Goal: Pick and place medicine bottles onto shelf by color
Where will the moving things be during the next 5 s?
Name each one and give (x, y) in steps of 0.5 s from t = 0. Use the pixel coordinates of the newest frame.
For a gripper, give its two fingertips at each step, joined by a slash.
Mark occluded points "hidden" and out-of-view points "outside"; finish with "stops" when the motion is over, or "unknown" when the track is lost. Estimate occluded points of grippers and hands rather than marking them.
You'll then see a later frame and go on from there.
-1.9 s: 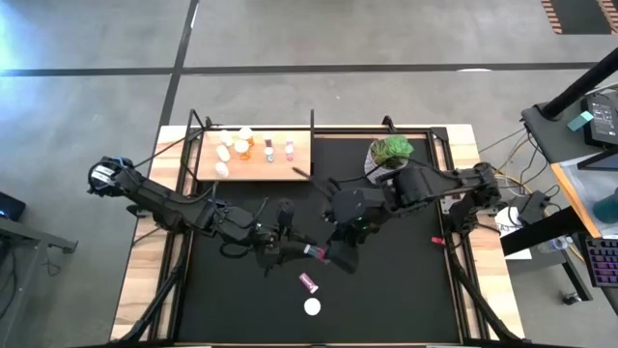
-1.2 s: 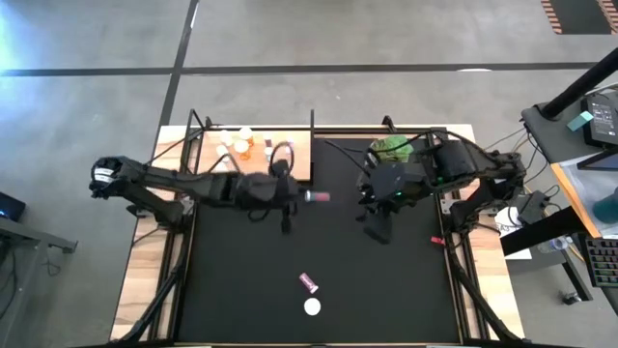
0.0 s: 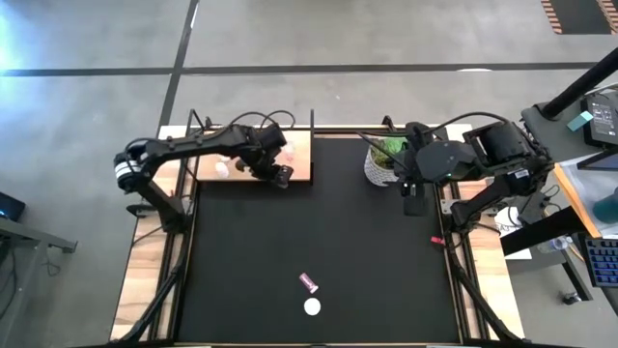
right gripper: (398, 175)/(399, 194) (397, 170)/(396, 189) (396, 167)/(394, 187) (393, 169)/(391, 188) (384, 172)/(383, 192) (397, 167)/(395, 187) (402, 164)/(399, 184) (398, 163)/(395, 183) stops

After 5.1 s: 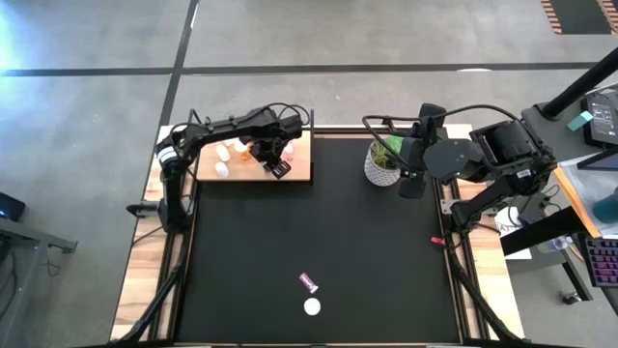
left gripper: (261, 162)/(270, 164) (258, 161)/(273, 165) (255, 154)/(271, 160) (268, 152)/(282, 165) (298, 165)/(305, 182) (302, 191)/(302, 212) (294, 225)/(291, 247) (304, 254)/(300, 274) (309, 267)/(303, 288) (315, 281)/(306, 301) (317, 288)/(307, 308)
right gripper: (399, 160)/(395, 181) (399, 160)/(395, 181) (395, 162)/(391, 183) (388, 167)/(384, 187) (368, 175)/(363, 195) (331, 190)/(326, 212) (317, 208)/(314, 231) (339, 221)/(339, 244) (352, 225)/(351, 248) (365, 229)/(362, 252) (370, 231)/(367, 253)

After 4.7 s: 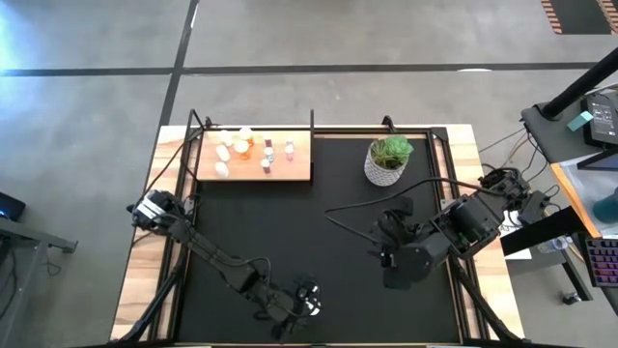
orange pill bottle with white cap: (312, 306) (312, 306) (312, 306) (312, 306) (312, 306) (310, 306) (308, 300) (306, 291) hidden hidden hidden
left gripper: (317, 286)/(307, 306) (317, 289)/(307, 309) (317, 292)/(307, 312) (318, 295)/(308, 315) (315, 297)/(307, 314) (314, 298)/(307, 313) (312, 292)/(306, 306) (310, 283)/(304, 298) (286, 239)/(283, 254) (262, 196)/(263, 209) (243, 160)/(246, 174)

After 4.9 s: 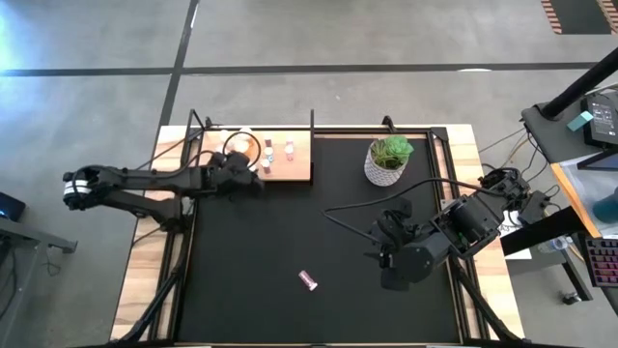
left gripper: (243, 160)/(246, 174) (243, 160)/(246, 173) (242, 160)/(245, 172) (241, 158)/(246, 174) (239, 156)/(245, 176) (244, 164)/(249, 185) (264, 189)/(265, 210) (283, 214)/(281, 236) (291, 217)/(290, 240) (289, 212)/(287, 233) (295, 220)/(294, 242)
right gripper: (367, 232)/(363, 254) (367, 232)/(363, 254) (366, 232)/(362, 254) (366, 232)/(362, 254) (366, 232)/(362, 254) (366, 232)/(362, 254) (366, 232)/(362, 254) (366, 232)/(362, 254) (363, 233)/(363, 256) (344, 243)/(348, 267) (333, 241)/(336, 267)

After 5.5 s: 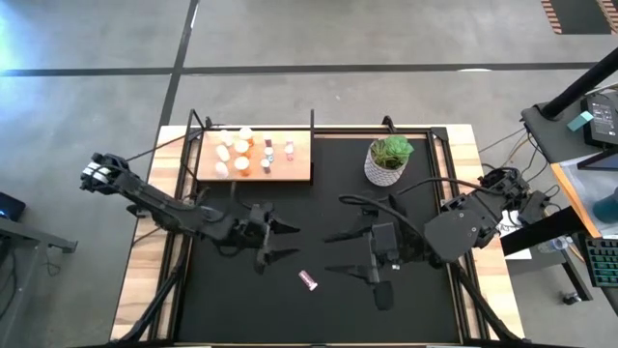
left gripper: (301, 229)/(300, 250) (308, 247)/(304, 269) (315, 258)/(306, 279) (313, 260)/(303, 281) (309, 261)/(299, 282) (303, 260)/(295, 282) (297, 268)/(289, 290) (296, 268)/(288, 291) (304, 266)/(295, 287) (307, 269)/(299, 284) (310, 272)/(303, 282)
right gripper: (322, 240)/(323, 268) (328, 242)/(330, 266) (322, 234)/(323, 258) (323, 232)/(324, 257) (340, 232)/(339, 256) (367, 226)/(364, 251) (367, 261)/(359, 286) (342, 273)/(342, 292) (343, 265)/(339, 279) stops

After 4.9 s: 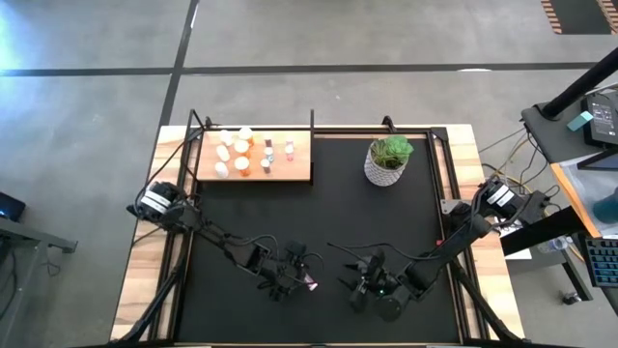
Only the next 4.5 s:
pink bottle with white cap: (308, 280) (314, 278) (325, 261) (334, 227) (330, 212) (329, 212) stops
left gripper: (309, 272)/(302, 282) (312, 272)/(308, 281) (320, 256)/(318, 265) (327, 225)/(329, 235) (325, 213)/(329, 223) (324, 213)/(328, 224) (323, 214)/(326, 225) stops
right gripper: (342, 265)/(337, 278) (342, 266)/(337, 279) (352, 257)/(349, 272) (367, 233)/(364, 251) (354, 217)/(351, 235) (337, 209)/(334, 225) (324, 211)/(320, 229) stops

